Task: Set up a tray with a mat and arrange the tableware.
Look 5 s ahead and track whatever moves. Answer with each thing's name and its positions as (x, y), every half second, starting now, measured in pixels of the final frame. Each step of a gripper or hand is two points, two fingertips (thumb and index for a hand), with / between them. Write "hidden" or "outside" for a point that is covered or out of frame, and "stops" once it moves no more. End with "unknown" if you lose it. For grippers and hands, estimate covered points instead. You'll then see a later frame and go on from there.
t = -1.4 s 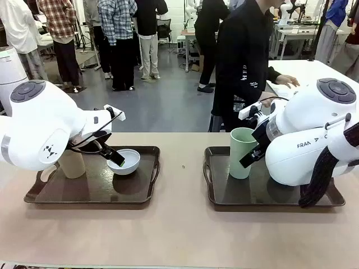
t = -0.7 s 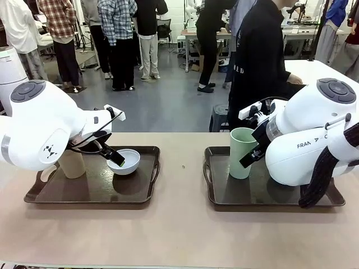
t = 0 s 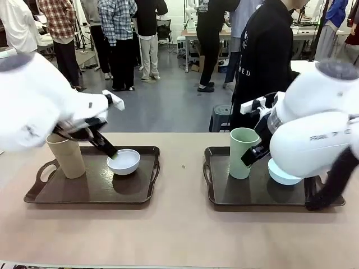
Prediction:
teal cloth mat: hidden hidden hidden (292, 76) (289, 78) (280, 85) (251, 97) (248, 104) (255, 111) (262, 113) (261, 113)
hand on the left: outside outside outside (294, 76)/(300, 81) (287, 76)/(292, 82) (271, 80)/(274, 85) (234, 90)/(233, 97) (228, 98)/(225, 105) (233, 103)/(230, 109) (239, 105)/(237, 112) (238, 104)/(236, 110)
hand on the right: outside outside outside (288, 69)/(294, 70) (286, 71)/(291, 73) (277, 77)/(283, 80) (257, 90)/(263, 92) (260, 95)/(266, 99) (272, 103)/(278, 108) (279, 105)/(286, 110) (279, 105)/(285, 110)
robot's left gripper: (116, 158)/(100, 143) (97, 158)/(79, 143) (97, 158)/(79, 143) (89, 165)/(71, 150) (62, 138)/(50, 143) (45, 121)/(38, 134) outside outside stops
robot's right gripper: (268, 153)/(246, 164) (298, 182)/(267, 192) (318, 162)/(290, 154) (318, 162)/(290, 153) outside outside outside outside outside outside outside

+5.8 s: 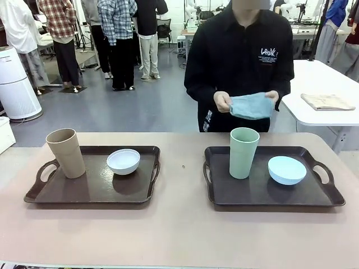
teal cloth mat: (251, 106) (259, 94) (257, 93) (246, 91) (245, 90) (247, 90) (247, 94) (245, 98) (244, 97) (246, 88) (243, 90)
hand on the left: (231, 101)/(230, 108) (239, 101)/(242, 108) (249, 65)/(253, 73) (251, 60)/(251, 72) (248, 61)/(249, 69) (246, 64)/(251, 71) (245, 67)/(249, 74) (242, 71)/(245, 78) (233, 74)/(236, 78) (223, 67)/(227, 71) (217, 60)/(220, 65)
hand on the right: (266, 95)/(272, 100) (262, 69)/(269, 71) (256, 65)/(262, 67) (256, 62)/(260, 67) (256, 62)/(258, 67) (253, 62)/(259, 66) (249, 65)/(256, 69) (249, 68)/(254, 73) (259, 70)/(262, 75) (269, 64)/(274, 67) (275, 74)/(278, 78)
robot's left gripper: outside (35, 48)/(32, 55) (55, 48)/(49, 50) (122, 96)/(116, 91) (159, 143)/(156, 133) (154, 133)/(151, 123) (197, 140)/(197, 127) (219, 158)/(222, 141) (217, 157)/(219, 141) (227, 160)/(229, 144) (236, 164)/(238, 148)
robot's right gripper: outside outside outside outside/(357, 113) outside/(337, 140) outside/(336, 136) (341, 151)/(311, 145) (335, 156)/(305, 152) (331, 157)/(302, 154) (319, 167)/(291, 164) (319, 170)/(291, 167)

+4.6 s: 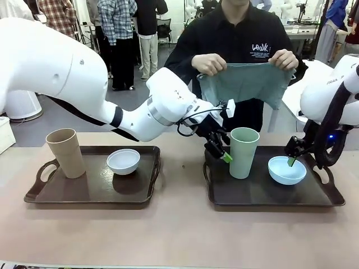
green cup: (243, 152) (243, 152) (248, 154) (249, 153) (248, 152) (246, 148) (247, 108) (247, 105) stops
light blue bowl: (287, 170) (287, 170) (287, 170) (289, 170) (290, 170) (290, 166) (319, 130) (322, 128) (325, 127) stops
teal cloth mat: (247, 86) (242, 91) (232, 90) (239, 97) (245, 102) (246, 101) (238, 105) (251, 112) (262, 130) (269, 164) (274, 181)
hand on the left: (222, 64)/(226, 68) (215, 59)/(218, 64) (237, 47)/(242, 50) (239, 53)/(244, 55) (241, 60)/(246, 62) (244, 69)/(245, 76) (227, 78)/(230, 83) (211, 92)/(214, 98) (203, 121)/(204, 127) (207, 172)/(205, 179) (205, 169)/(200, 177)
hand on the right: (269, 61)/(275, 64) (277, 77)/(279, 82) (250, 87)/(249, 95) (251, 74)/(252, 80) (251, 64)/(253, 68) (247, 67)/(248, 71) (259, 70)/(260, 75) (301, 83)/(307, 83) (334, 111)/(341, 109) (353, 162)/(356, 164) (342, 166)/(347, 170)
robot's left gripper: (230, 161)/(232, 145) (237, 165)/(239, 149) (246, 165)/(247, 154) (246, 162)/(245, 154) (248, 161)/(248, 159) (242, 161)/(242, 150) (243, 124)/(242, 109) (241, 122)/(240, 107) stops
robot's right gripper: (318, 168)/(291, 165) (319, 171)/(291, 168) (308, 175)/(296, 174) (303, 175)/(301, 175) (304, 173)/(302, 173) (305, 170)/(303, 170) (333, 132)/(332, 132) (342, 128)/(340, 128) stops

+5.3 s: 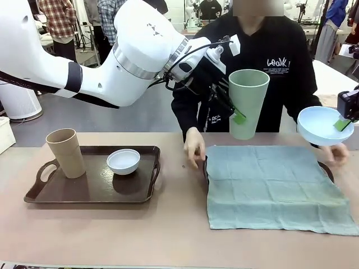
green cup: (247, 104) (247, 104) (247, 104) (242, 114) (236, 135) (237, 137) (237, 150) (239, 150) (237, 152) stops
light blue bowl: (325, 126) (325, 126) (325, 126) (321, 136) (303, 151) (298, 155) (289, 167) (283, 172) stops
hand on the left: (203, 158)/(197, 168) (206, 142)/(200, 146) (211, 128)/(208, 131) (213, 116)/(212, 120) (226, 108)/(225, 114) (226, 111)/(225, 116) (233, 119)/(233, 124) (256, 110)/(257, 116) (286, 99)/(286, 104) (311, 99)/(312, 104) (327, 100)/(329, 106)
hand on the right: (330, 161)/(339, 166) (304, 144)/(312, 149) (268, 122)/(269, 127) (258, 115)/(257, 120) (255, 110)/(255, 116) (254, 110)/(255, 116) (253, 107)/(256, 112) (261, 97)/(268, 101) (283, 86)/(289, 87) (296, 87)/(302, 86) (307, 88)/(313, 87)
robot's left gripper: (243, 121)/(242, 105) (243, 121)/(242, 105) (243, 121)/(242, 105) (240, 125)/(240, 110) (232, 154)/(233, 140) (234, 149)/(235, 135) (233, 165)/(234, 150) (235, 164)/(236, 147) (233, 166)/(233, 150) (219, 164)/(214, 152) (190, 146)/(178, 134)
robot's right gripper: (340, 129)/(339, 129) (340, 129)/(339, 129) (340, 129)/(339, 129) (338, 134)/(336, 134) (310, 158)/(309, 158) (311, 157)/(310, 157) (302, 169)/(301, 169) (301, 172)/(289, 173) (310, 166)/(287, 166) (322, 156)/(296, 155) (339, 147)/(311, 148)

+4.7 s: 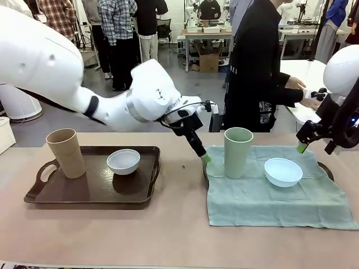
beige cloth mat: (327, 102) (327, 102) (318, 96) (301, 94) (284, 94) (261, 93) (235, 94) (209, 96) (183, 95) (157, 94) (142, 99)
hand on the left: (319, 101)/(322, 106) (333, 99)/(333, 106) (328, 87)/(329, 93) (305, 82)/(307, 89) (279, 84)/(279, 91) (252, 85)/(250, 92) (226, 85)/(222, 93) (203, 83)/(198, 89) (182, 81)/(176, 83) (159, 82)/(152, 83) (139, 85)/(131, 88)
hand on the right: (300, 88)/(306, 86) (312, 88)/(318, 88) (312, 79)/(318, 80) (297, 78)/(303, 79) (283, 83)/(289, 84) (261, 84)/(268, 86) (240, 86)/(246, 89) (219, 90)/(224, 94) (194, 91)/(199, 97) (168, 90)/(172, 95) (154, 92)/(159, 98)
robot's left gripper: (208, 161)/(202, 150) (192, 130)/(176, 117) (191, 134)/(176, 121) (192, 133)/(176, 120) (141, 93)/(120, 89) (43, 55)/(26, 69) (33, 47)/(22, 65) outside outside outside outside
robot's right gripper: (327, 153)/(301, 151) (353, 143)/(322, 147) (354, 144)/(323, 148) (353, 144)/(323, 148) outside/(334, 148) (358, 146)/(332, 137) (350, 143)/(332, 126) (356, 138)/outside outside outside outside

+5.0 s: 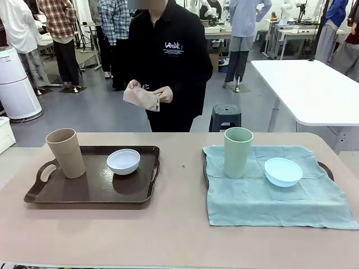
beige cloth mat: (142, 99) (131, 106) (132, 110) (122, 110) (114, 110) (112, 109) (116, 102) (118, 98) (119, 97) (121, 99) (122, 100)
hand on the left: (139, 85)/(131, 88) (128, 91)/(121, 95) (120, 96)/(115, 101) (107, 96)/(103, 101) (99, 96)/(95, 101) (96, 96)/(93, 101) (101, 91)/(96, 95) (105, 78)/(102, 85) (108, 74)/(107, 82) (111, 74)/(110, 83) (114, 75)/(113, 83)
hand on the right: (154, 92)/(159, 98) (145, 99)/(151, 105) (150, 104)/(156, 109) (138, 103)/(145, 108) (130, 102)/(136, 107) (130, 100)/(136, 106) (132, 92)/(140, 100) (132, 100)/(140, 106) (131, 101)/(138, 106) (129, 96)/(135, 101) (127, 92)/(132, 97)
robot's left gripper: outside outside outside outside outside outside outside outside (17, 84)/(24, 84) (19, 93)/(31, 92) (17, 91)/(29, 90)
robot's right gripper: outside outside outside outside outside outside (349, 87)/(337, 58) (339, 78)/(322, 53) (235, 91)/(210, 73) (216, 90)/(191, 74) (187, 110)/(164, 94)

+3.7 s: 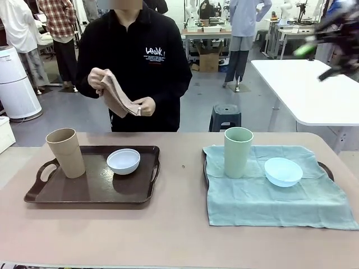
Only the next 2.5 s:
beige cloth mat: (118, 96) (120, 98) (122, 99) (123, 101) (125, 103) (126, 104)
hand on the left: (106, 73)/(105, 81) (109, 74)/(108, 82) (112, 75)/(111, 83) (115, 75)/(115, 84) (119, 76)/(118, 84) (122, 77)/(121, 85)
hand on the right: (132, 103)/(140, 108) (130, 99)/(137, 104) (128, 95)/(134, 100) (126, 90)/(131, 95) (124, 86)/(128, 91) (122, 82)/(126, 87)
robot's left gripper: outside (23, 102)/(38, 99) (17, 90)/(28, 89) (4, 100)/(23, 95) (2, 101)/(22, 96) outside/(20, 97)
robot's right gripper: (322, 80)/(302, 56) (205, 100)/(180, 85) (219, 89)/(193, 72) (167, 120)/(144, 106) (157, 122)/(131, 113) (156, 131)/(131, 127)

